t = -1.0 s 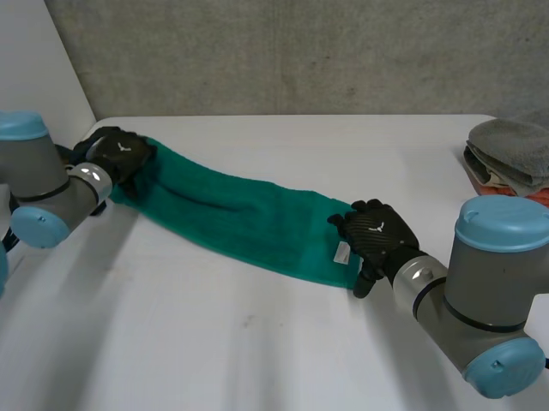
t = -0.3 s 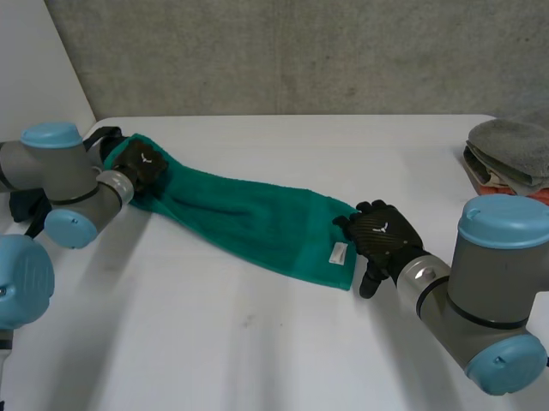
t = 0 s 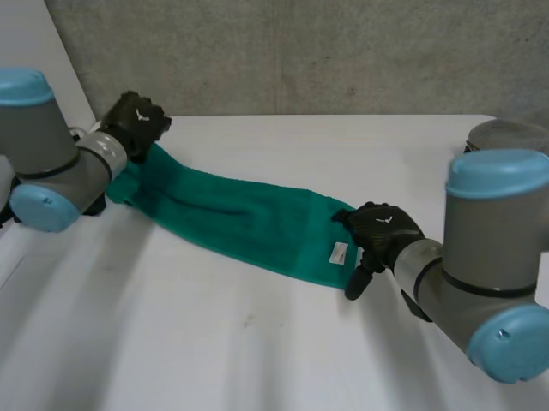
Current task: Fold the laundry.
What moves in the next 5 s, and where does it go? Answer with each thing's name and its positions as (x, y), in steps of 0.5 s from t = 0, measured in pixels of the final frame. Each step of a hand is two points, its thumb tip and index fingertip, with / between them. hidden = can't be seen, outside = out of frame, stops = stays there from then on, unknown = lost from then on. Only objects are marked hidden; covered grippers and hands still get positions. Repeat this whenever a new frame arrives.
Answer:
green towel: (233, 215) (233, 215) (233, 215) (263, 205) (293, 195) (323, 185) (240, 216) (274, 79) (285, 196) (289, 193) (305, 265)
left robot hand: (140, 160)/(169, 123) (129, 178)/(155, 121) (131, 184)/(157, 125) (146, 186)/(164, 140) (160, 188)/(172, 156) (174, 190)/(179, 171) (125, 140)/(139, 116) (102, 39)/(110, 26) (150, 235)/(163, 195) (123, 242)/(138, 214) (80, 319)/(120, 289)
right robot hand: (351, 295)/(335, 218) (324, 289)/(306, 227) (330, 286)/(314, 225) (355, 209)/(345, 162) (379, 133)/(377, 98) (404, 57)/(408, 34) (428, 188)/(418, 166) (454, 65)/(449, 41) (438, 226)/(425, 198) (453, 226)/(441, 201) (517, 307)/(474, 277)

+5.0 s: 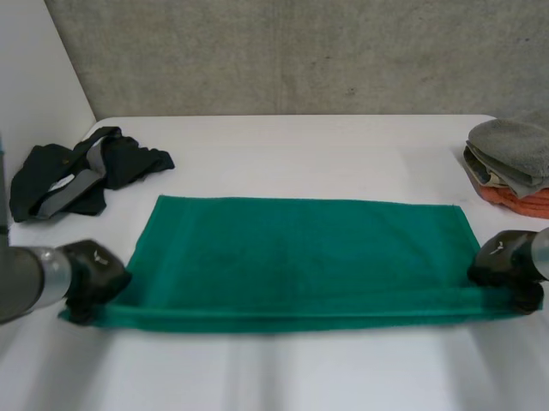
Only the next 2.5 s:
green towel: (305, 265) (316, 30) (304, 148) (305, 199) (309, 201) (309, 201)
left robot hand: (80, 319)/(120, 289) outside (133, 200)/(149, 168) (128, 197)/(144, 166) (124, 195)/(139, 165) (123, 194)/(138, 165)
right robot hand: (517, 307)/(474, 277) outside (447, 240)/(435, 216) (446, 246)/(431, 217) (443, 258)/(425, 222) (438, 269)/(421, 228)

